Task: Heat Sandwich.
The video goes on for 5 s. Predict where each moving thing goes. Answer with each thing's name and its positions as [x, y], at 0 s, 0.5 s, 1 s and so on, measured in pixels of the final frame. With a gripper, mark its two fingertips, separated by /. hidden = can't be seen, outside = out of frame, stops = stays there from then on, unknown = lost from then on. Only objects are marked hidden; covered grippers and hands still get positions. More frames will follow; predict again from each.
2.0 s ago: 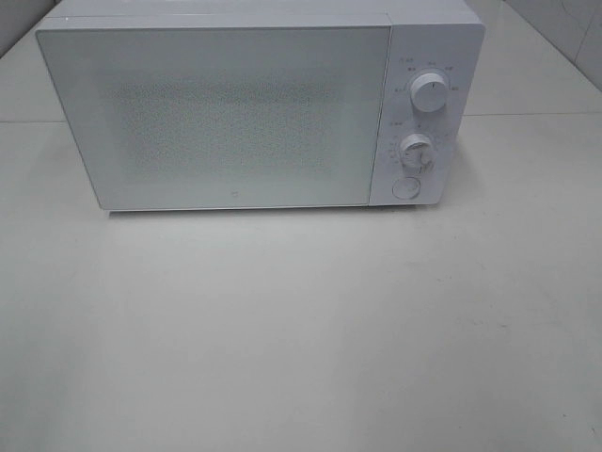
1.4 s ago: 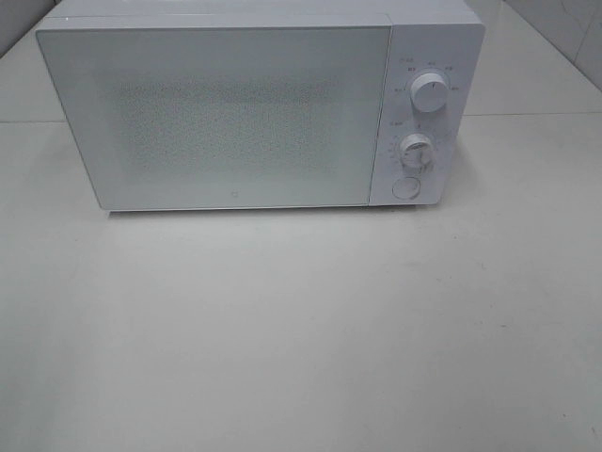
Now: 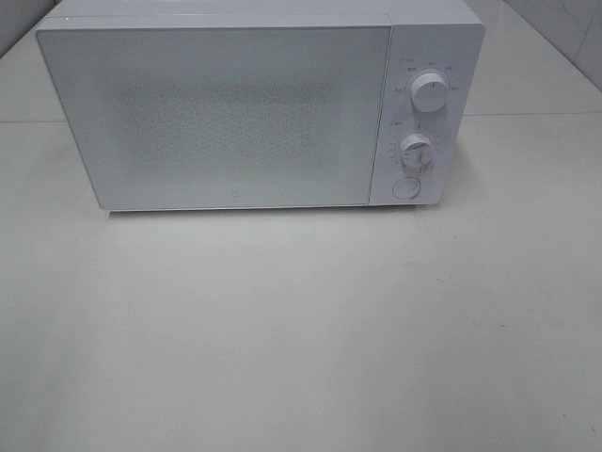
black robot gripper: outside outside outside [546, 92]/[555, 90] [524, 113]/[535, 112] [465, 157]/[475, 156] [443, 179]/[453, 178] [432, 196]/[443, 195] [433, 192]/[441, 194] [446, 188]/[447, 184] [444, 207]/[445, 196]

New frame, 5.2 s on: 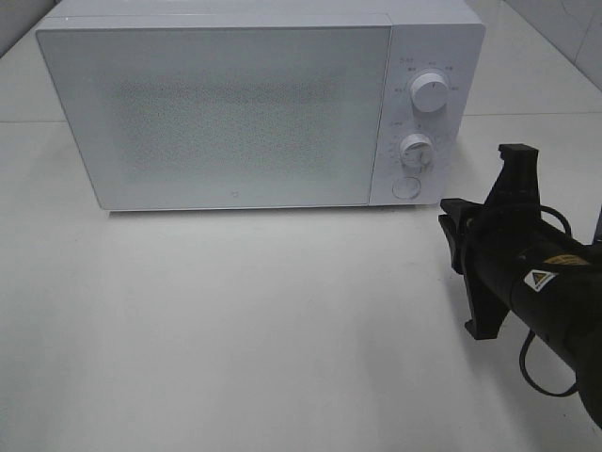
white microwave door: [224, 117] [224, 117] [224, 117] [224, 117] [224, 117] [224, 117] [224, 117] [224, 124] [179, 181] [153, 201] [138, 209]
black robot gripper: [442, 217]/[443, 203] [438, 224]/[439, 217] [409, 232]/[410, 224] [406, 209]/[407, 202] [408, 193]/[409, 186] [408, 189]/[409, 183] [403, 189]/[404, 183] stops

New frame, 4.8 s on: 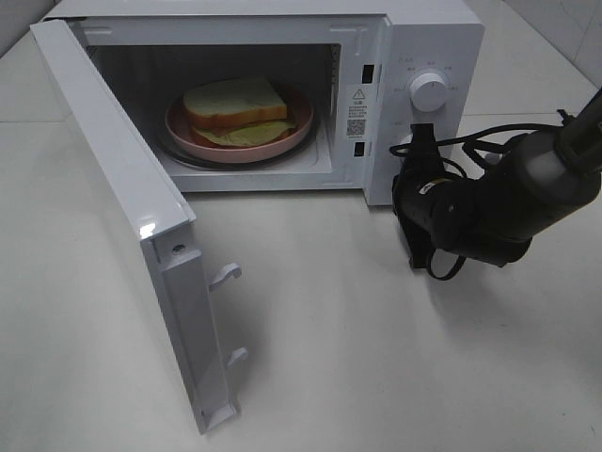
black robot gripper: [402, 189]/[403, 183] [404, 191]/[405, 185] [407, 200]/[407, 193] [409, 224]/[407, 217] [415, 267]/[407, 260] [431, 301]/[419, 289] [446, 298]/[431, 280] [448, 281]/[436, 268] [450, 264]/[442, 256] [419, 235]/[414, 231] [349, 198]/[343, 195]

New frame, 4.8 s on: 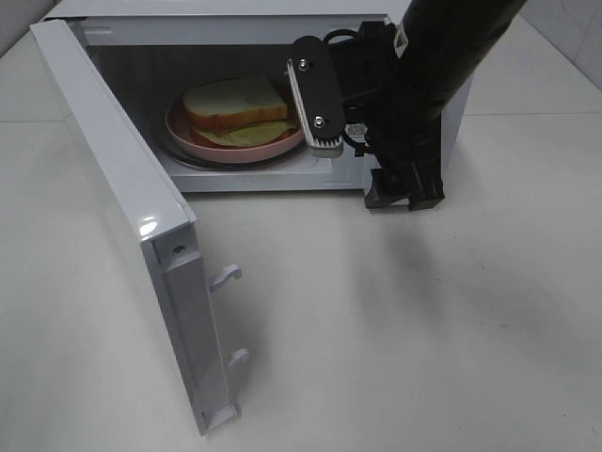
pink plate with sandwich: [239, 121] [239, 121] [239, 121] [239, 121] [239, 121] [241, 122] [247, 125] [253, 127] [248, 133] [242, 137] [249, 137]
black robot gripper: [373, 207]/[367, 203] [313, 186]/[308, 182] [285, 188]/[283, 175] [262, 186]/[260, 163] [254, 184]/[252, 152] [260, 182]/[258, 152] [264, 179]/[262, 154] [269, 176]/[266, 156] [274, 178]/[273, 162] [281, 181]/[282, 168] [300, 182]/[301, 170]

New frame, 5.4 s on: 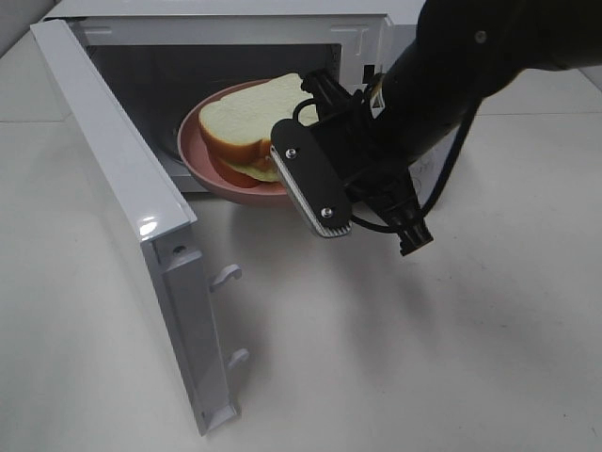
pink plate with sandwich: [268, 140] [305, 156] [342, 171] [399, 198] [462, 228] [509, 213] [555, 198] [600, 184] hidden [600, 231] hidden
black robot gripper: [327, 188]/[328, 176] [369, 204]/[371, 192] [411, 220]/[413, 207] [465, 270]/[462, 253] [521, 330]/[512, 307] outside outside outside outside [600, 273]/[600, 259] [600, 271]/[600, 258]

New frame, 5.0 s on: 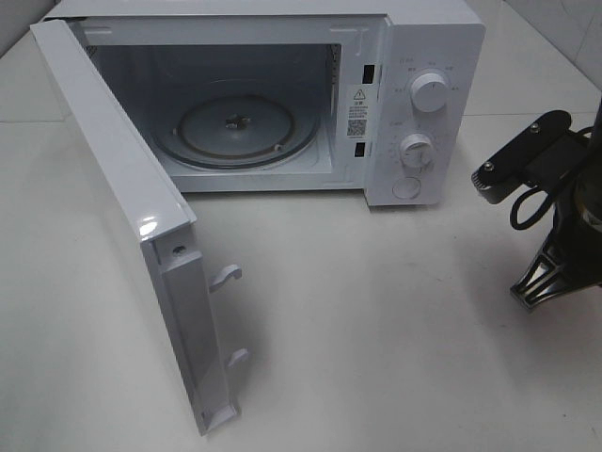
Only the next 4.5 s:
black robot gripper: [600, 271]/[600, 258] [594, 280]/[598, 267] [586, 288]/[593, 276] [578, 293]/[590, 280] [570, 295]/[592, 277] [562, 297]/[594, 274] [566, 269]/[599, 251] outside outside outside

